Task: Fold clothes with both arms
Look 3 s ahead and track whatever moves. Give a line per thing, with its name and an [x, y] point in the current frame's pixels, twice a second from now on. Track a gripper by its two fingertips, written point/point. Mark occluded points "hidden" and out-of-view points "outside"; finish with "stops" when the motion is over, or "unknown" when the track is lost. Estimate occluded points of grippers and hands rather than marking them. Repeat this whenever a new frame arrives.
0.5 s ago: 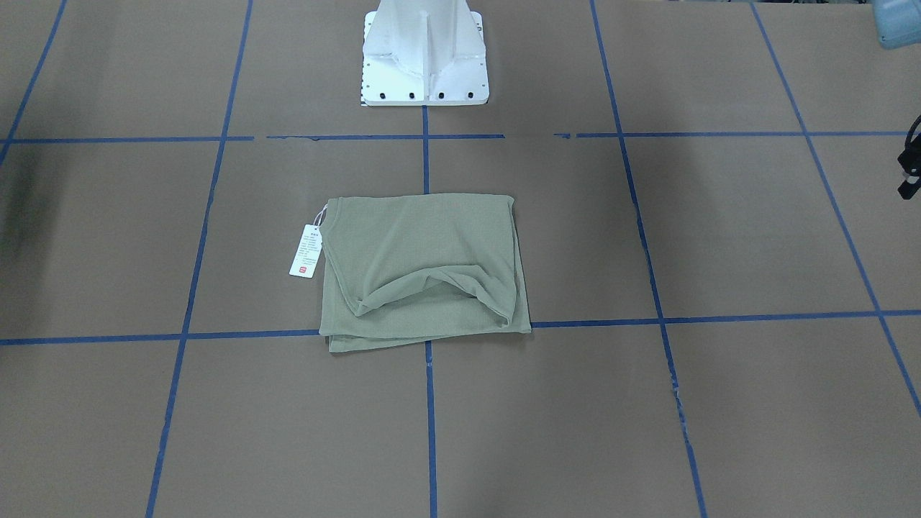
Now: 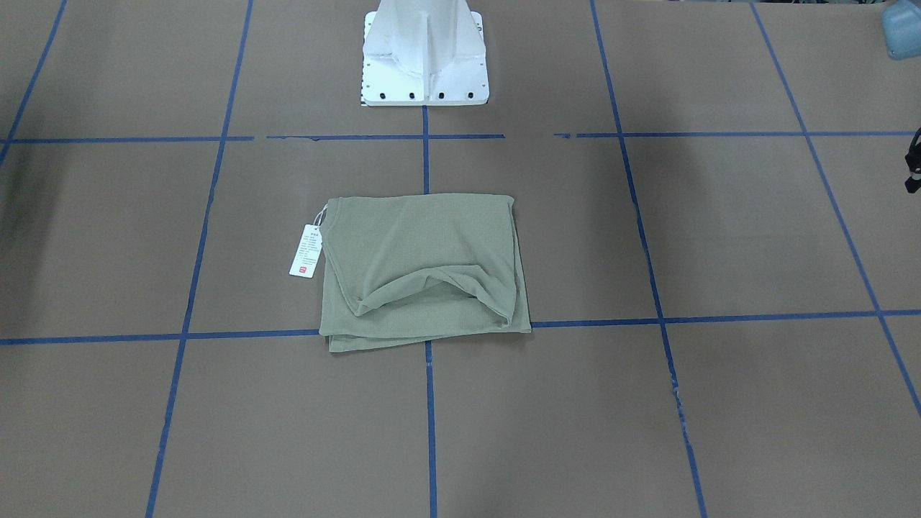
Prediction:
robot's left gripper: outside/[912, 190] outside outside outside outside stops

